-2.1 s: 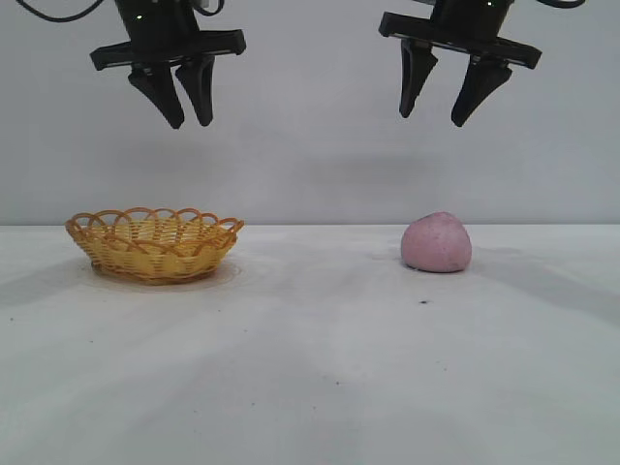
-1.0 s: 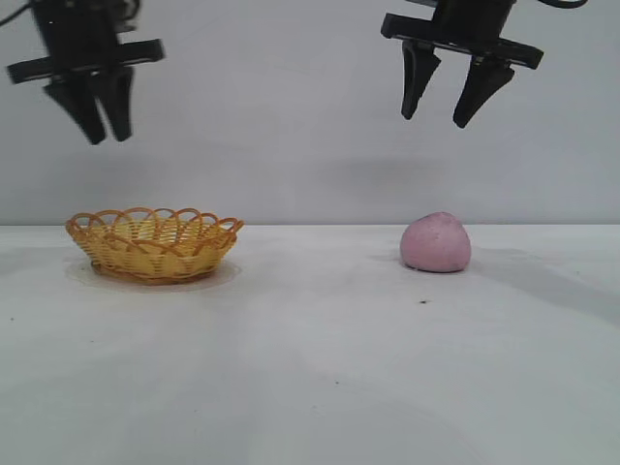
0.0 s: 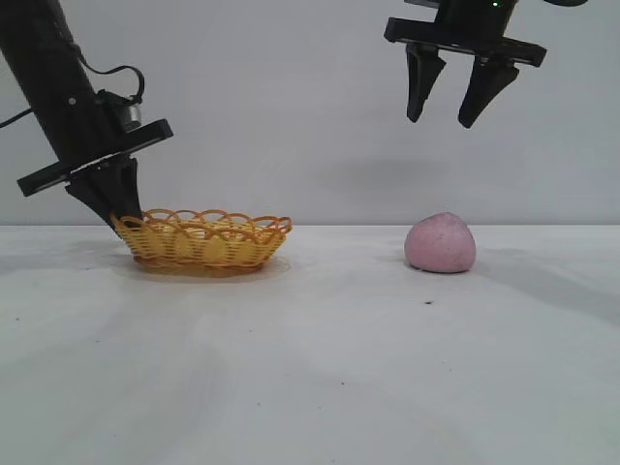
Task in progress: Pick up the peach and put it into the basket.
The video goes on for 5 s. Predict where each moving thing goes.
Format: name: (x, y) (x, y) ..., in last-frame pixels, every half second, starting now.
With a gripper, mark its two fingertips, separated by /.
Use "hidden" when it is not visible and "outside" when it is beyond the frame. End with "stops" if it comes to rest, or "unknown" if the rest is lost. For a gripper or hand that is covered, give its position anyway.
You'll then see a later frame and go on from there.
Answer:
yellow wicker basket: (202, 239) (263, 223) (281, 272) (279, 279) stops
left gripper: (126, 238)/(139, 228) (160, 227)/(176, 207) (168, 276)/(184, 259) (151, 283)/(203, 245) outside outside outside outside outside outside outside
right gripper: (414, 121)/(465, 127) (417, 123)/(470, 128) (418, 123)/(470, 128) (418, 123)/(470, 128) (417, 123)/(469, 128) (416, 124)/(468, 129) (415, 124)/(467, 130) (414, 134)/(467, 141) (414, 147)/(468, 155) (416, 157)/(469, 164) (423, 161)/(471, 166)

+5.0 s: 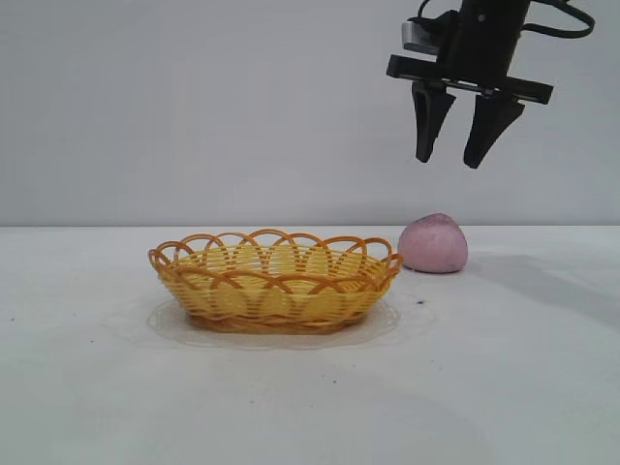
pink peach: (436, 244) (436, 244) (421, 236) (353, 241) (301, 247) (300, 255) (299, 264) stops
right gripper: (423, 161)/(471, 167) (423, 191)/(473, 196) (410, 220)/(432, 206) (340, 221)/(366, 203) (309, 217)/(342, 197) (404, 197)/(451, 184) (498, 178)/(559, 170) (551, 167)/(618, 163) outside outside outside

